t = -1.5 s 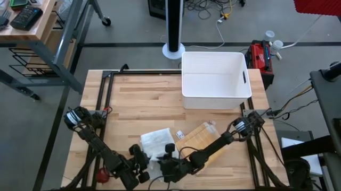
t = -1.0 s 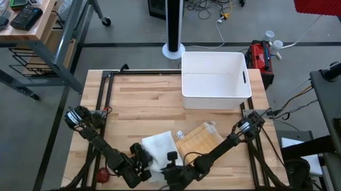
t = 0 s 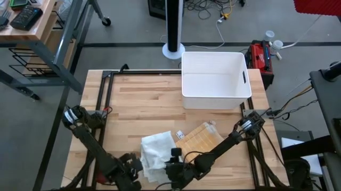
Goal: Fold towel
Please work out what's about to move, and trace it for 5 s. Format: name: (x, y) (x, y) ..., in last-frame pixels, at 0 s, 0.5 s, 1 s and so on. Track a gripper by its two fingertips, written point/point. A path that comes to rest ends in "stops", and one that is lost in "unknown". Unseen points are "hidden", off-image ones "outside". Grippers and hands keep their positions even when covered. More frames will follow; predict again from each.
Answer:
white checked towel: (160, 157) (164, 157) (167, 158) (174, 160) (190, 170) (186, 175) (184, 175) (183, 175) (183, 175) (182, 174) (179, 168)
robot's left gripper: (137, 172)/(138, 174) (153, 167)/(154, 169) (147, 157)/(147, 157) (147, 151)/(147, 151) (123, 185)/(123, 186) (149, 163)/(148, 165) (178, 176)/(176, 183) (179, 182)/outside (185, 185)/(185, 187) (180, 164)/(180, 164) (177, 152)/(177, 152)
robot's right gripper: (164, 168)/(163, 163) (170, 166)/(170, 160) (179, 151)/(180, 150) (188, 140)/(188, 140) (208, 157)/(208, 157) (212, 183)/(212, 183) outside (174, 186)/(174, 186) (171, 179)/(171, 179) (188, 171)/(188, 166) (180, 173)/(182, 165)

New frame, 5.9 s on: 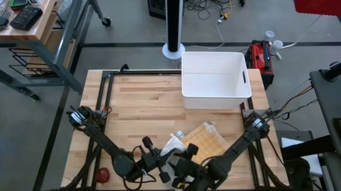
white checked towel: (175, 158) (177, 164) (178, 167) (178, 168) (178, 166) (179, 165) (182, 165) (185, 167) stops
robot's left gripper: (175, 148)/(175, 148) (175, 148)/(176, 149) (170, 147)/(172, 151) (168, 150)/(171, 155) (163, 144)/(169, 151) (163, 141)/(169, 148) (161, 143)/(166, 150) (157, 151)/(160, 156) (162, 161)/(164, 168) (160, 159)/(162, 168) (164, 151)/(166, 156)
robot's right gripper: (169, 162)/(172, 154) (178, 164)/(178, 164) (189, 170)/(189, 170) (191, 169)/(191, 169) (191, 169)/(191, 169) (191, 165)/(191, 165) (200, 157)/(200, 157) (203, 163)/(203, 163) (205, 166)/(205, 166) stops

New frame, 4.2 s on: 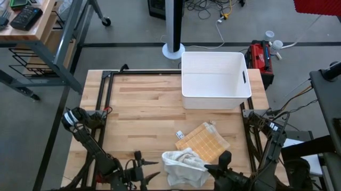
white checked towel: (185, 167) (185, 167) (185, 167) (184, 159) (184, 153) (186, 153) (187, 154) (188, 150) (187, 146) stops
robot's left gripper: (159, 162)/(161, 170) (161, 152)/(164, 161) (165, 155)/(165, 156) (153, 144)/(153, 144) (140, 118)/(140, 118) (142, 116)/(142, 116) (147, 150)/(147, 150) (150, 150)/(150, 150) (151, 138)/(151, 138) (152, 128)/(152, 128) (150, 119)/(150, 119)
robot's right gripper: (205, 166)/(205, 166) (204, 166)/(204, 166) (205, 166)/(205, 166) (210, 171)/(210, 171) (228, 131)/(228, 131) (225, 132)/(225, 132) (220, 167)/(220, 167) (220, 160)/(220, 160) (224, 136)/(224, 136) (222, 129)/(222, 129) (220, 122)/(220, 122)

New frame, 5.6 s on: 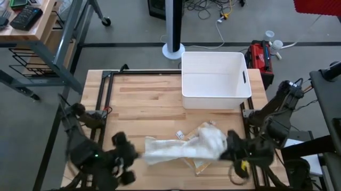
white checked towel: (189, 149) (193, 168) (193, 171) (189, 169) (184, 167) (182, 160) (182, 153) stops
robot's left gripper: (142, 151)/(142, 151) (120, 188)/(120, 188) (119, 171)/(119, 171) (115, 187)/(115, 187) (129, 151)/(129, 151) (141, 133)/(141, 133) (141, 110)/(143, 113) (137, 127)/(140, 134) (139, 146)/(143, 151) (145, 151)/(150, 154) (148, 153)/(151, 157)
robot's right gripper: (217, 156)/(217, 156) (236, 186)/(236, 186) outside outside (222, 163)/(222, 163) (213, 141)/(213, 141) (210, 123)/(211, 121) (209, 127)/(209, 119) (199, 133)/(199, 125) (198, 135)/(198, 128) (196, 136)/(197, 128)

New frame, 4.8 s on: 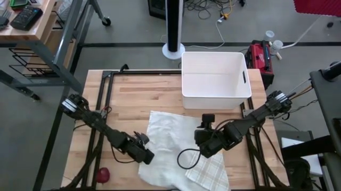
white checked towel: (183, 152) (183, 152) (185, 154) (185, 154) (189, 156) (190, 156) (190, 157) (190, 156) (190, 151) (201, 152) (204, 154)
robot's left gripper: (146, 151)/(150, 154) (141, 146)/(145, 149) (156, 154)/(160, 157) (157, 150)/(157, 150) (159, 156)/(159, 156) (159, 163)/(159, 163) (158, 163)/(158, 163) (156, 158)/(156, 158) (152, 150)/(153, 151) (153, 140)/(155, 144) (169, 142)/(170, 145)
robot's right gripper: (197, 136)/(197, 128) (194, 137)/(194, 130) (193, 139)/(193, 131) (187, 140)/(186, 133) (175, 133)/(173, 127) (167, 125)/(168, 119) (166, 129)/(166, 124) (169, 138)/(169, 138) (173, 116)/(173, 116) (197, 125)/(197, 125) (211, 133)/(211, 133)

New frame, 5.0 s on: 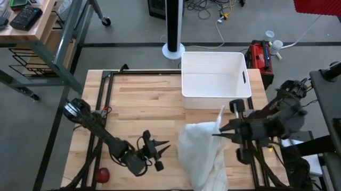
white checked towel: (204, 154) (224, 152) (218, 154) (218, 156) (218, 154) (221, 155) (213, 150) (204, 146) (197, 144) (191, 142) (188, 151)
robot's left gripper: (169, 142)/(170, 145) (179, 148)/(178, 150) (194, 156)/(192, 160) (193, 166)/(190, 170) (193, 167)/(189, 172) (199, 166)/(195, 171) (202, 157)/(202, 158) (171, 131)/(171, 131) (141, 105)/(141, 105) (142, 116)/(142, 116) (155, 148)/(155, 148)
robot's right gripper: (211, 133)/(211, 133) (244, 127)/(244, 127) (234, 141)/(234, 141) (237, 142)/(237, 142) (236, 141)/(236, 141) (236, 142)/(236, 142) (233, 144)/(233, 144) (231, 124)/(231, 124) (234, 106)/(234, 106) (234, 133)/(234, 133) (223, 150)/(223, 150)

